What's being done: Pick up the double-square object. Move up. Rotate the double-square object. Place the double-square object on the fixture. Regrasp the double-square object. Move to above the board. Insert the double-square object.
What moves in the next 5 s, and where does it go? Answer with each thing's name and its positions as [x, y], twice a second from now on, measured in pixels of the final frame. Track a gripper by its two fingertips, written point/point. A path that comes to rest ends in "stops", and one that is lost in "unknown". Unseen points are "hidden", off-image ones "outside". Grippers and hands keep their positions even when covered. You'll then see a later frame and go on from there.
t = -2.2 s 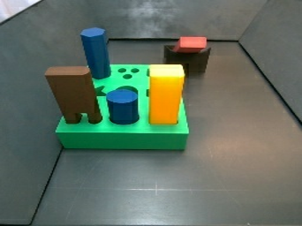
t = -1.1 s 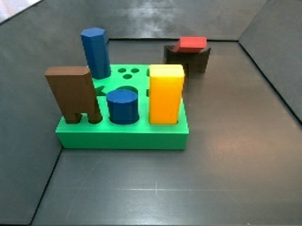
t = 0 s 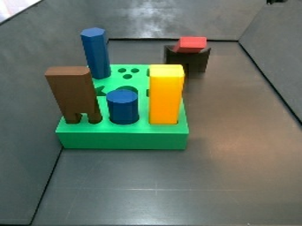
red double-square block: [187, 52] [187, 52] [187, 52] [187, 52] [198, 28] hidden hidden hidden [167, 2] [148, 7] [147, 9]
gripper: outside outside [208, 28]/[177, 27] [200, 45]/[182, 46] [209, 26]/[194, 27] outside outside outside outside outside outside

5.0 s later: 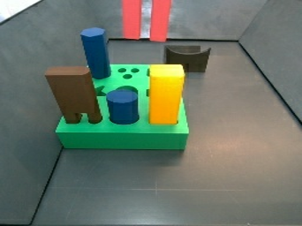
red double-square block: [147, 9] [163, 26] [167, 47] [164, 56] [163, 56] [162, 53] [161, 50] [161, 52] [161, 54] [162, 56] [167, 64]
gripper: outside outside [180, 33]/[158, 32] [177, 39]/[157, 39] [174, 37]/[153, 38] [172, 32]/[152, 32] [175, 33]/[154, 33] [175, 37]/[154, 37] [174, 38]/[153, 39] [174, 39]/[153, 40] [177, 49]/[157, 49]

